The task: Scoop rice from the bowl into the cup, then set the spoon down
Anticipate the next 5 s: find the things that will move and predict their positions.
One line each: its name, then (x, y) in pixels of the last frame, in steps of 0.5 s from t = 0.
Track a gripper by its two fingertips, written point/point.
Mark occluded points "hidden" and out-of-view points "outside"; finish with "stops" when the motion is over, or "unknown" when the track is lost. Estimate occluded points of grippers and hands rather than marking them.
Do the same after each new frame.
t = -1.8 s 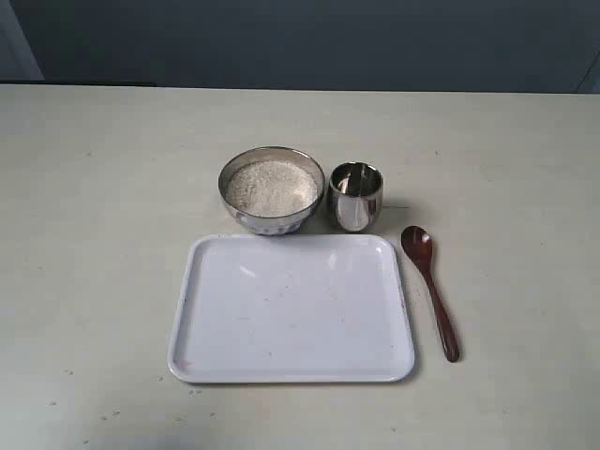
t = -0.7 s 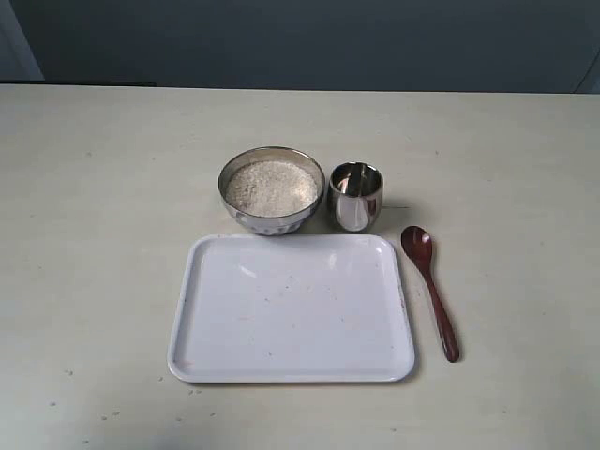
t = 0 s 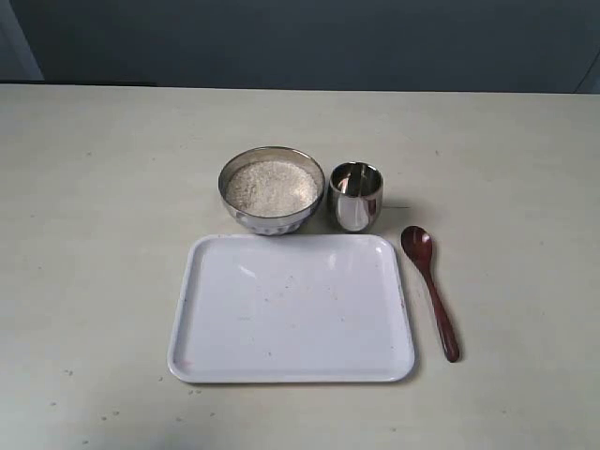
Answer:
dark red wooden spoon: (431, 291) (431, 291) (431, 291) (431, 291) (431, 291) (431, 291) (431, 291) (437, 292) (452, 296) (419, 232) (356, 149)
robot's right gripper: outside (516, 264)/(516, 264) (437, 318)/(437, 318) (433, 310)/(433, 310) (417, 311)/(439, 304) (425, 320)/(456, 308) (427, 330)/(458, 320) (433, 340)/(450, 335) (466, 364)/(480, 357) (462, 265)/(475, 257) (376, 180)/(382, 166)

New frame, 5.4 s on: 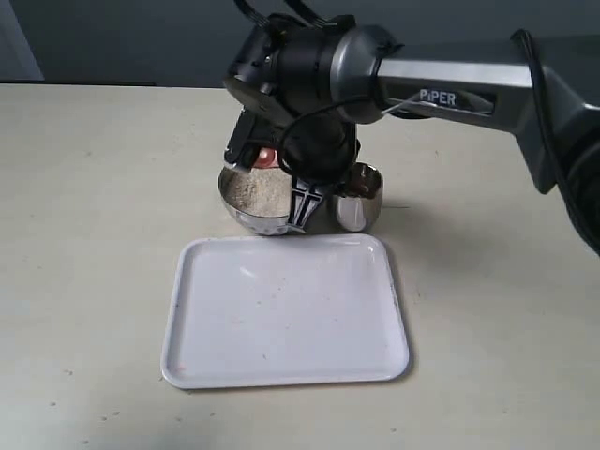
dark red wooden spoon: (309, 171) (289, 167) (298, 166) (301, 172) (300, 180) (299, 183) (299, 185) (301, 184) (307, 183) (311, 182) (315, 178)
small steel cup: (355, 196) (355, 196) (355, 196) (355, 196) (355, 196) (355, 196) (357, 197) (361, 198) (367, 199) (370, 200) (372, 200)
robot's right gripper: (342, 197)/(347, 184) (324, 196)/(330, 182) (370, 139)/(369, 123) (376, 177)/(372, 162) (356, 169)/(351, 155) (346, 163)/(342, 150) (335, 169)/(331, 155) (337, 172)/(332, 159) (343, 171)/(339, 158) (342, 179)/(338, 166) (346, 177)/(342, 164)

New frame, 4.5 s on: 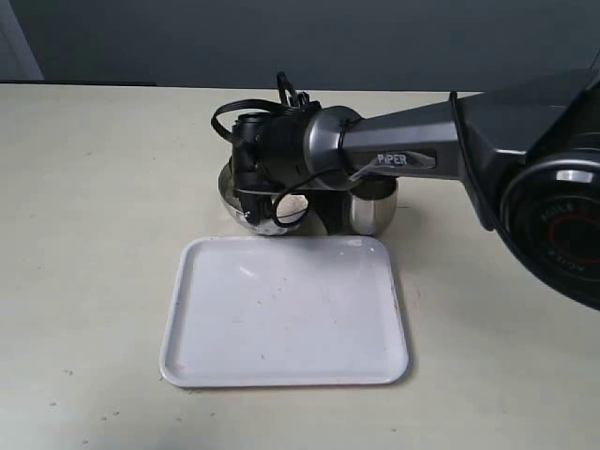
dark red wooden spoon: (311, 182) (315, 178) (318, 173) (334, 157) (352, 137) (394, 157) (439, 174) (437, 161) (437, 168) stops
robot's right gripper: (342, 179)/(338, 166) (346, 177)/(342, 164) (350, 165)/(347, 151) (361, 161)/(359, 146) (391, 151)/(391, 136) (432, 176)/(433, 161) (482, 196)/(484, 180) (480, 183)/(482, 167) (484, 200)/(487, 185) (481, 190)/(483, 175) (481, 187)/(483, 171)

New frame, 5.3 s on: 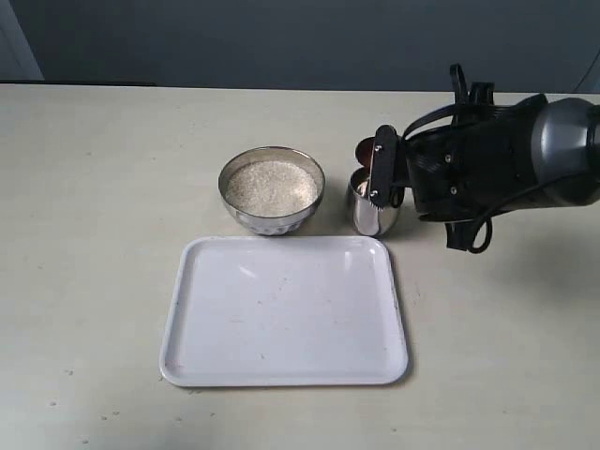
dark red wooden spoon: (432, 167) (434, 169) (438, 165) (363, 220) (288, 276) (287, 287) (286, 298) stops
robot's right gripper: (478, 178)/(481, 162) (483, 178)/(485, 162) (486, 183)/(490, 167) (369, 261)/(369, 243) (334, 295)/(333, 278) (327, 313)/(326, 297) (324, 317)/(325, 301) (322, 319)/(324, 303) (322, 321)/(324, 304) (323, 329)/(332, 280) (452, 193)/(452, 193)

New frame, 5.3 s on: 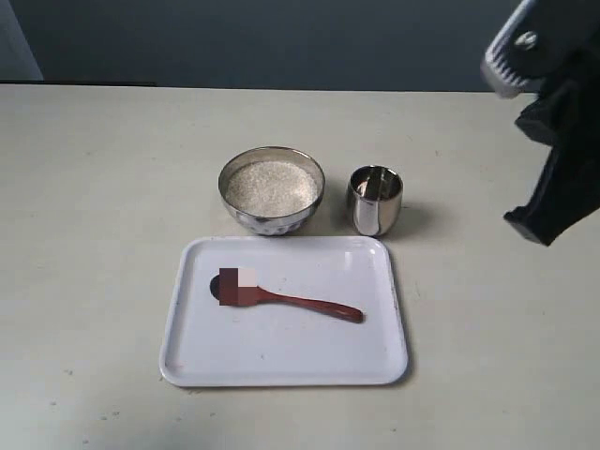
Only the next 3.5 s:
robot's right gripper: (535, 126)/(536, 125) outside outside outside outside outside stops

